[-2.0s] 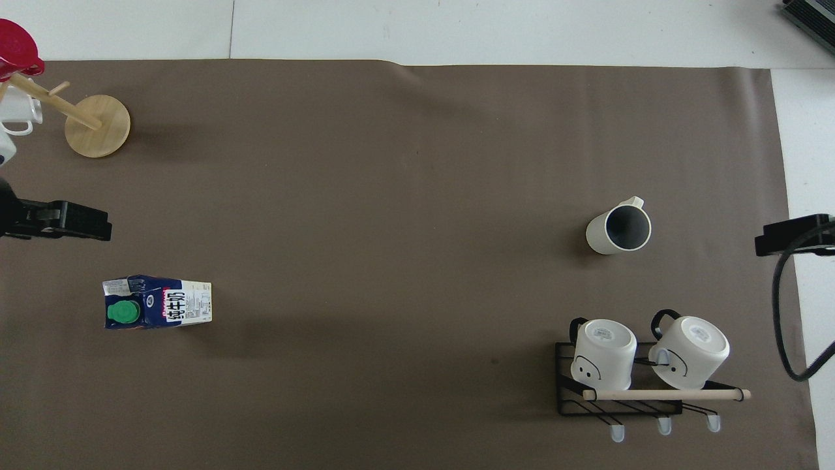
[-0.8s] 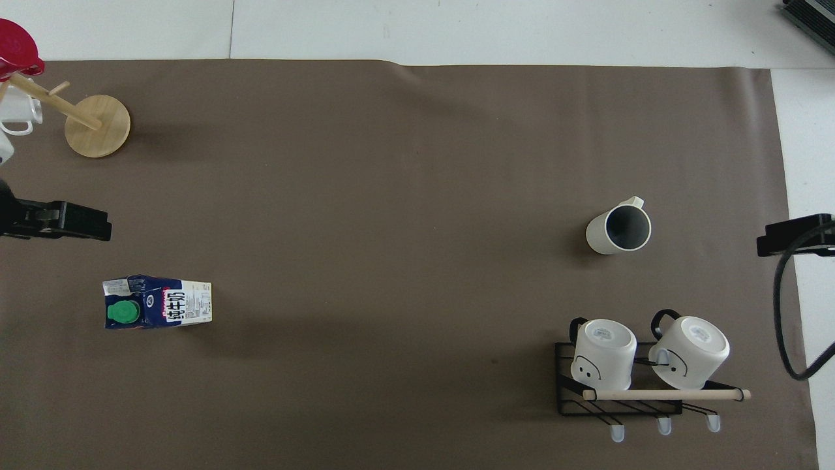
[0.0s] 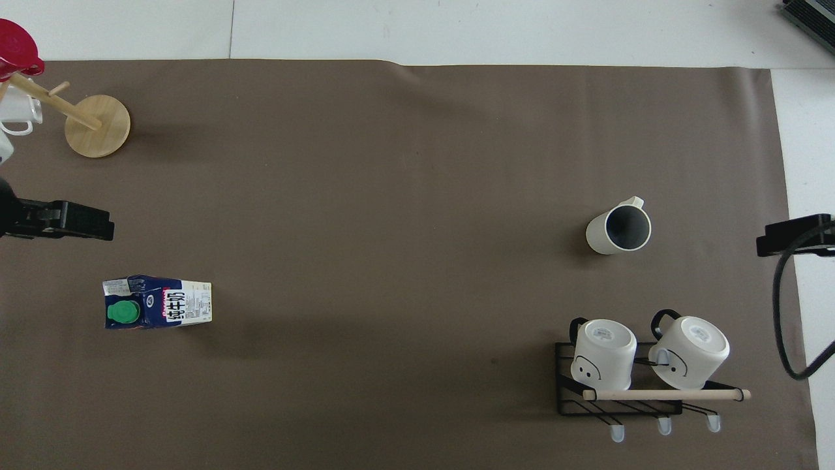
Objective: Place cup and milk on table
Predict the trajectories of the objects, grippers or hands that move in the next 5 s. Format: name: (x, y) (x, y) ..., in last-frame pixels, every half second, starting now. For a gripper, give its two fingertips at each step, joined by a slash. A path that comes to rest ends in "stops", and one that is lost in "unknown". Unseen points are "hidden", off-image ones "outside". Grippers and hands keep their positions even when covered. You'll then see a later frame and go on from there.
white mug with dark interior: (618, 228) (618, 228) (618, 228) (618, 228) (618, 228) (618, 228) (618, 228) (619, 227) (621, 224) (597, 225) (544, 234)
robot's left gripper: (106, 230)/(31, 230) (105, 230)/(30, 229) (103, 230)/(28, 230) (98, 230)/(23, 231) (96, 230)/(21, 230) (97, 230)/(22, 230) (96, 230)/(21, 231) (99, 229)/(23, 232) (100, 229)/(25, 232) (106, 235)/(32, 239) (125, 250)/(55, 253)
robot's right gripper: outside/(764, 246) outside/(759, 248) (798, 240)/(725, 236) (705, 231)/(644, 232) (654, 223)/(600, 227) (634, 231)/(585, 234) (627, 239)/(582, 242) (608, 240)/(596, 241) (602, 230)/(600, 230) (578, 228)/(576, 229) (525, 234)/(522, 234)

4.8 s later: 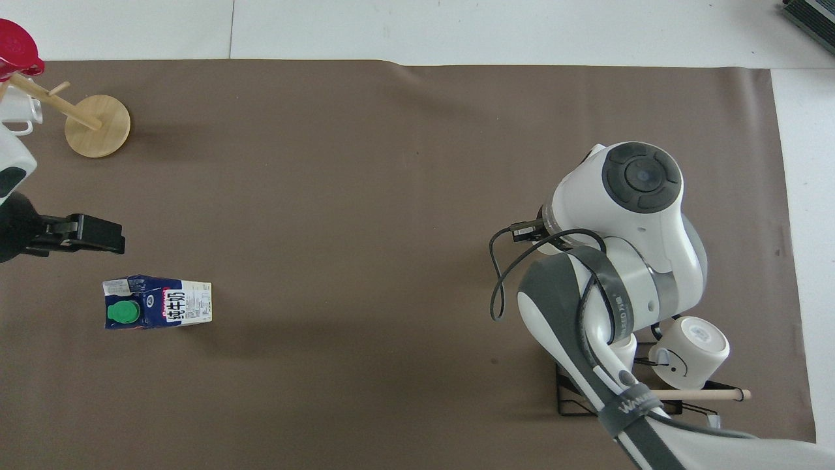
white mug with dark interior: (566, 231) (510, 238) hidden hidden hidden hidden hidden (447, 265) stops
robot's left gripper: (116, 244)/(45, 247) (130, 266)/(62, 268) (137, 288)/(71, 288) (143, 290)/(79, 290) (146, 290)/(84, 286) (147, 301)/(86, 299) (153, 306)/(93, 304) (159, 306)/(101, 303) (161, 304)/(103, 302) (155, 303)/(118, 302) (153, 299)/(117, 299)
robot's right gripper: (543, 234)/(541, 234) (491, 238)/(489, 238) (441, 254)/(439, 254) (430, 271)/(428, 272) (430, 272)/(428, 272) (437, 271)/(420, 275) (450, 256)/(401, 263) (497, 228)/(441, 230) (564, 209)/(505, 202) (678, 213)/(611, 204) (760, 239)/(690, 231)

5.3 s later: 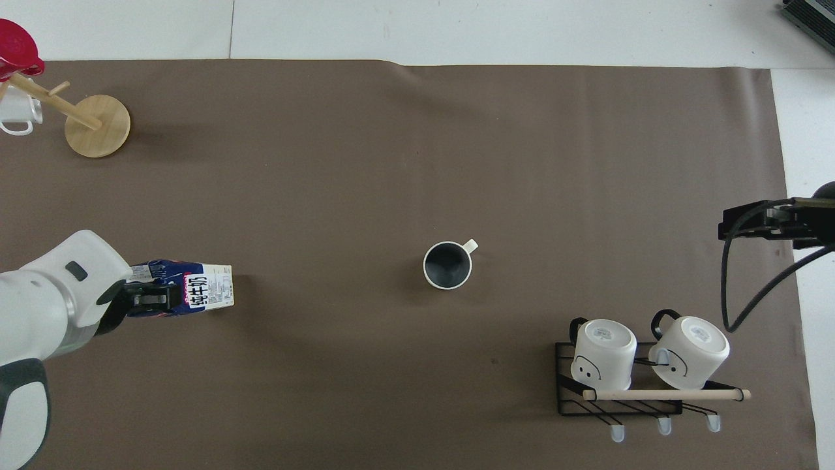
blue milk carton with green cap: (181, 287) (254, 282) (299, 259) (359, 264) stops
robot's left gripper: (174, 289)/(137, 290) (250, 283)/(211, 287) (298, 254)/(261, 259) (365, 260)/(330, 266) (370, 253)/(337, 259) (369, 254)/(335, 259) (378, 257)/(325, 264) (378, 255)/(320, 262) (310, 237)/(241, 242) (184, 228)/(106, 229) (126, 231)/(47, 232)
robot's right gripper: (794, 239)/(723, 231) (832, 230)/(756, 220) outside/(783, 240) outside/(774, 251) stops

